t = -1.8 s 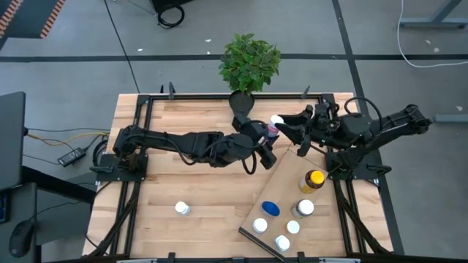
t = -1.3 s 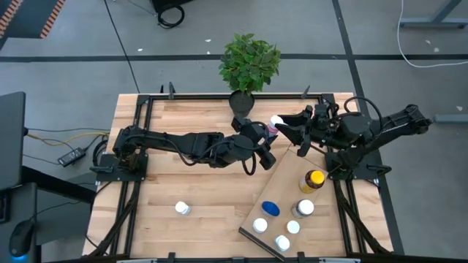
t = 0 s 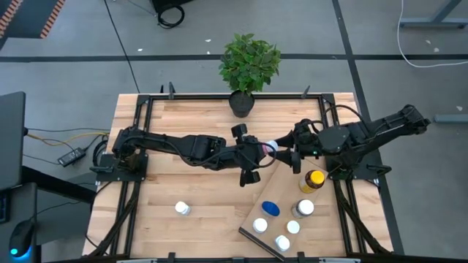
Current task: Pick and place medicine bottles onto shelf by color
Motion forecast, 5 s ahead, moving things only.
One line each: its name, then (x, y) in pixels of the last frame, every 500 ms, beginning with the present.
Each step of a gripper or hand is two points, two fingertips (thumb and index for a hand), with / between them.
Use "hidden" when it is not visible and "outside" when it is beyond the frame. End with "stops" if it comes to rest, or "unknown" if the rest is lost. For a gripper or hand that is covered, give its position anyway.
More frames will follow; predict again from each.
pink-label bottle with white cap: (266, 148) (266, 148) (266, 147) (268, 152) (277, 169) (278, 176) (279, 183) (280, 187) stops
robot's left gripper: (262, 143)/(265, 153) (262, 144)/(265, 154) (262, 143)/(265, 153) (254, 144)/(260, 158) (238, 147)/(245, 161) (237, 148)/(244, 162) (234, 151)/(242, 165) (234, 151)/(242, 164) (233, 153)/(241, 165) (209, 170)/(214, 185) (239, 184)/(243, 199)
robot's right gripper: (268, 153)/(271, 143) (267, 151)/(270, 141) (268, 149)/(269, 142) (268, 152)/(270, 145) (279, 174)/(279, 165) (276, 192)/(274, 183) (279, 188)/(278, 179) (280, 191)/(279, 182) (280, 193)/(279, 181) (281, 188)/(280, 175) (275, 176)/(275, 161)

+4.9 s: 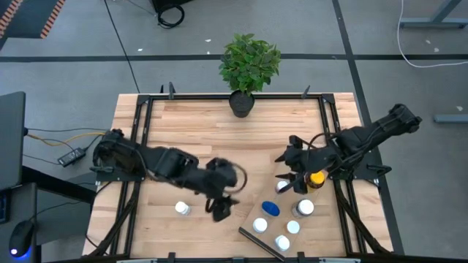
small white medicine bottle: (183, 209) (183, 209) (183, 209) (183, 209) (183, 209) (197, 198) (212, 185) (227, 173) (243, 167) stops
robot's left gripper: (233, 188)/(237, 203) (238, 194)/(240, 205) (192, 196)/(191, 205) (177, 201)/(172, 215) (181, 202)/(176, 218) (183, 201)/(179, 216) (191, 200)/(189, 208) (222, 171)/(222, 180) (243, 162)/(244, 170) (245, 160)/(246, 168) (250, 155)/(254, 169)
robot's right gripper: (276, 177)/(275, 163) (278, 173)/(279, 160) (273, 161)/(278, 151) (271, 155)/(278, 148) (270, 157)/(277, 149) (270, 158)/(277, 150) (270, 159)/(277, 150) (272, 165)/(277, 156) (282, 157)/(287, 147) (289, 156)/(292, 144) (288, 149)/(291, 135)

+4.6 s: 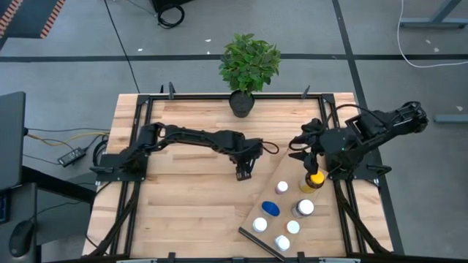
small white medicine bottle: (244, 165) (244, 165) (245, 166) (245, 166) (245, 166) (245, 166) (245, 166) (245, 166) (245, 165) (257, 160) (271, 161)
robot's left gripper: (245, 160)/(247, 168) (248, 154)/(252, 169) (234, 148)/(235, 163) (206, 156)/(211, 169) (202, 163)/(207, 176) (202, 165)/(207, 178) (202, 165)/(208, 177) (203, 165)/(208, 177) (203, 164)/(208, 176) (203, 161)/(209, 173) (203, 160)/(209, 172)
robot's right gripper: (289, 155)/(292, 143) (288, 148)/(291, 135) (280, 157)/(284, 144) (248, 169)/(252, 155) (243, 169)/(246, 155) (244, 170)/(247, 156) (245, 168)/(247, 154) (244, 170)/(246, 156) (244, 168)/(246, 158) (254, 165)/(256, 157) (274, 155)/(278, 147)

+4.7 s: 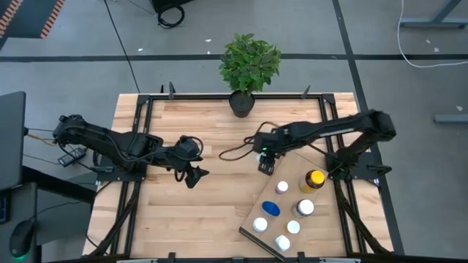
small white medicine bottle: (263, 159) (276, 162) (289, 166) stops
robot's left gripper: (203, 160)/(209, 172) (203, 159)/(209, 172) (203, 159)/(209, 172) (203, 156)/(210, 168) (204, 156)/(211, 168) (204, 153)/(211, 165) (209, 149)/(216, 158) (202, 147)/(202, 148) (180, 139)/(180, 139) (175, 139)/(175, 139) (175, 139)/(175, 139)
robot's right gripper: (260, 161)/(262, 154) (282, 161)/(286, 153) (293, 168)/(297, 160) (291, 165)/(296, 157) (289, 166)/(295, 158) (288, 167)/(294, 159) (290, 161)/(295, 152) (301, 144)/(304, 140) (312, 130)/(313, 129) (320, 123)/(320, 123) (311, 131)/(311, 131)

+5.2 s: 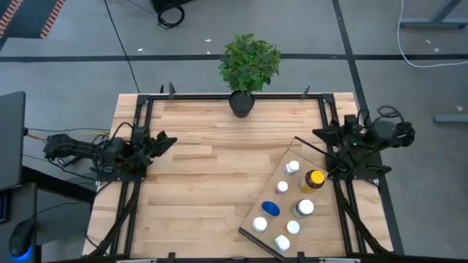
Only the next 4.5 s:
human hand: outside outside outside outside outside outside (1, 247)/(22, 223) (1, 246)/(17, 225) (1, 247)/(14, 227) (1, 247)/(12, 229)
robot's right gripper: (311, 131)/(311, 131) (306, 144)/(306, 144) (298, 149)/(298, 149) (295, 144)/(295, 144) (314, 131)/(314, 131) (437, 86)/(437, 86) outside outside outside outside

